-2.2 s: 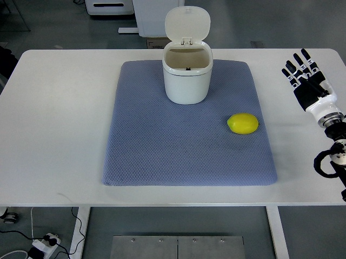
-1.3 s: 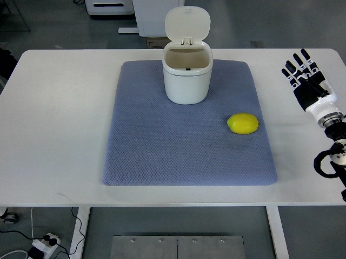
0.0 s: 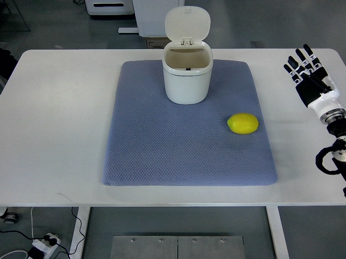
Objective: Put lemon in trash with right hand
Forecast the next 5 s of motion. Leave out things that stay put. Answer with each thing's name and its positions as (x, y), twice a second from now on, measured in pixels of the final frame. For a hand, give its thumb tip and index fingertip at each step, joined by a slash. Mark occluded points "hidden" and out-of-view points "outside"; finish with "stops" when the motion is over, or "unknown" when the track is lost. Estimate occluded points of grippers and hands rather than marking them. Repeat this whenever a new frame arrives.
black and white five-fingered robot hand: (290, 57)/(305, 45) (291, 51)/(306, 39) (284, 51)/(299, 37) (275, 61)/(284, 40) (267, 73)/(268, 41) (260, 86)/(252, 43) (256, 95)/(239, 51) (252, 107)/(228, 66) (251, 122)/(224, 84) (253, 131)/(225, 97) (248, 137)/(222, 106)

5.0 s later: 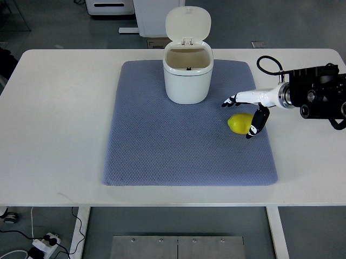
yellow lemon: (243, 124) (243, 124) (243, 124) (241, 126) (244, 104) (244, 74) (228, 42) (205, 35) (198, 41) (192, 46) (188, 50)
black and white five-fingered robot hand: (248, 137)/(222, 106) (246, 136)/(225, 112) (244, 133)/(227, 117) (242, 135)/(227, 119) (244, 113)/(230, 97) (243, 84)/(230, 67) (226, 54)/(213, 33) (201, 46)/(190, 24) (194, 51)/(185, 30) (188, 57)/(180, 35) (185, 60)/(177, 37)

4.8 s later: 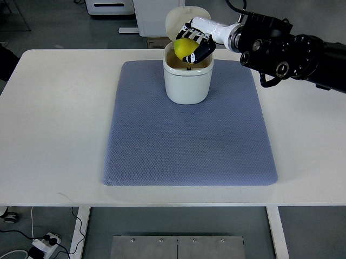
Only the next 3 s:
black and white five-fingered robot hand: (184, 59)/(177, 38) (190, 60)/(180, 36) (218, 50)/(209, 31) (246, 41)/(238, 27) (258, 49)/(262, 19) (266, 57)/(284, 22) (276, 57)/(300, 28)

